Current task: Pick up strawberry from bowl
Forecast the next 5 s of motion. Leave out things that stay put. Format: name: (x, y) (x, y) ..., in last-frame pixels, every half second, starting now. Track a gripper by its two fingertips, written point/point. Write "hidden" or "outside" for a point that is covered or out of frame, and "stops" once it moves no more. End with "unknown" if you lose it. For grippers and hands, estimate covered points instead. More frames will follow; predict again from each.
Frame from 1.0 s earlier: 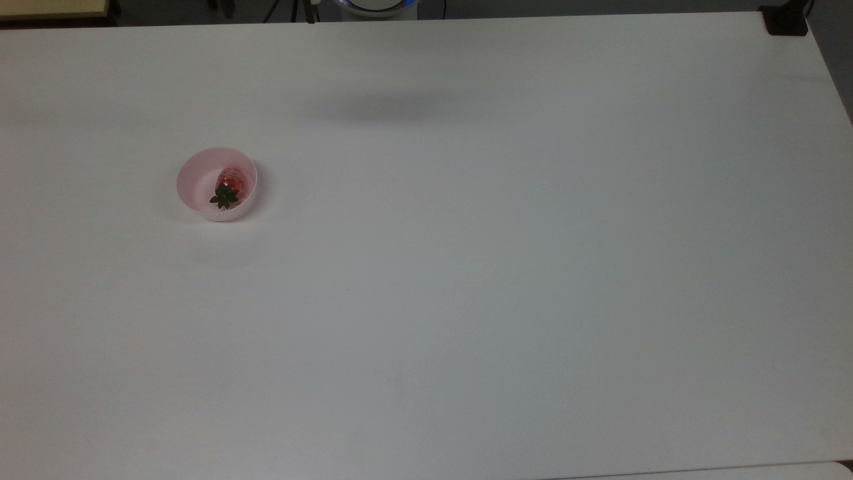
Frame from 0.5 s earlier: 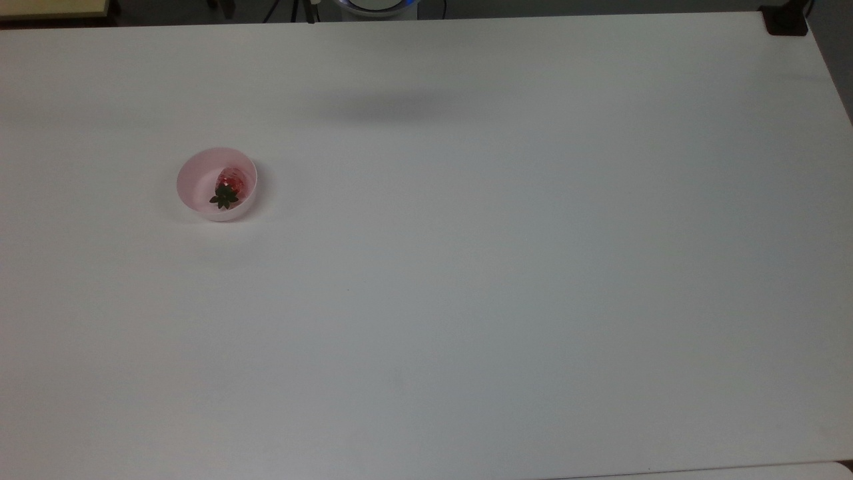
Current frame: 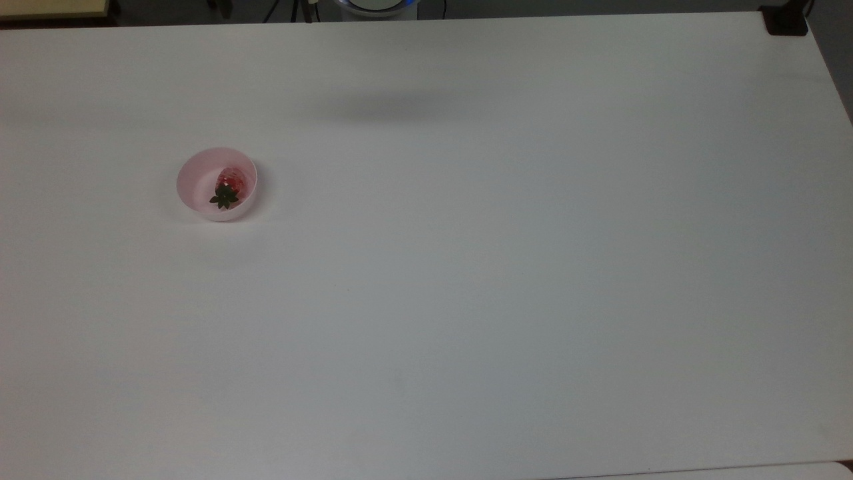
red strawberry: (229, 187) (229, 187) (229, 187) (229, 187) (203, 188) (201, 192) (204, 191) (212, 188) (211, 180) (216, 177) (231, 178)
gripper: (229, 13)/(302, 15) (165, 39)/(239, 31) (153, 159)/(217, 153) (177, 170)/(221, 171) (194, 178)/(235, 180) (190, 179)/(236, 183) (191, 193)/(236, 199) (204, 200)/(228, 203) (204, 191)/(223, 193) (202, 187)/(231, 190) (191, 181)/(244, 187)

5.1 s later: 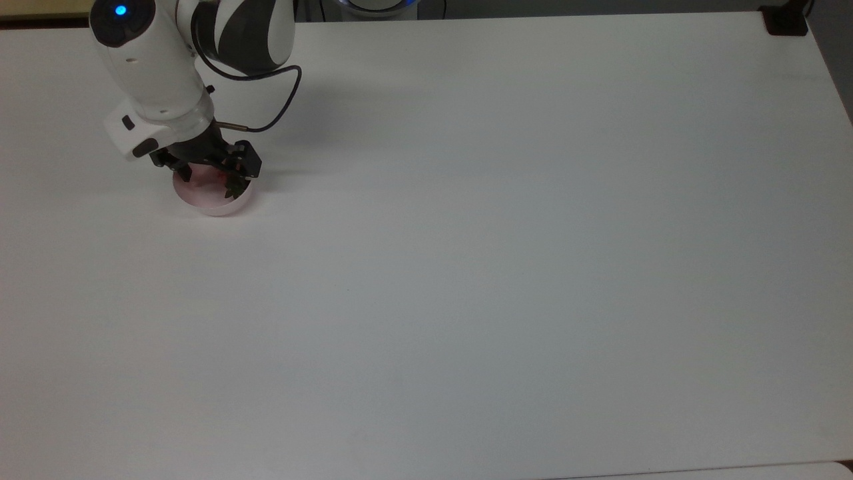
red strawberry: (233, 179) (234, 173) (227, 166) (231, 158) (241, 156) (237, 156) (225, 150) (190, 140) (123, 135) (90, 152) (97, 169)
pink bowl: (213, 180) (217, 173) (210, 162) (217, 153) (226, 151) stops
gripper: (192, 180)/(246, 186) (204, 179)/(248, 182) (219, 181)/(234, 182) (217, 171)/(243, 174) (205, 158)/(254, 161) (216, 158)/(253, 158) (225, 157)/(247, 157) (190, 144)/(214, 145) (106, 132)/(131, 132) (86, 159)/(110, 159) (81, 171)/(117, 172)

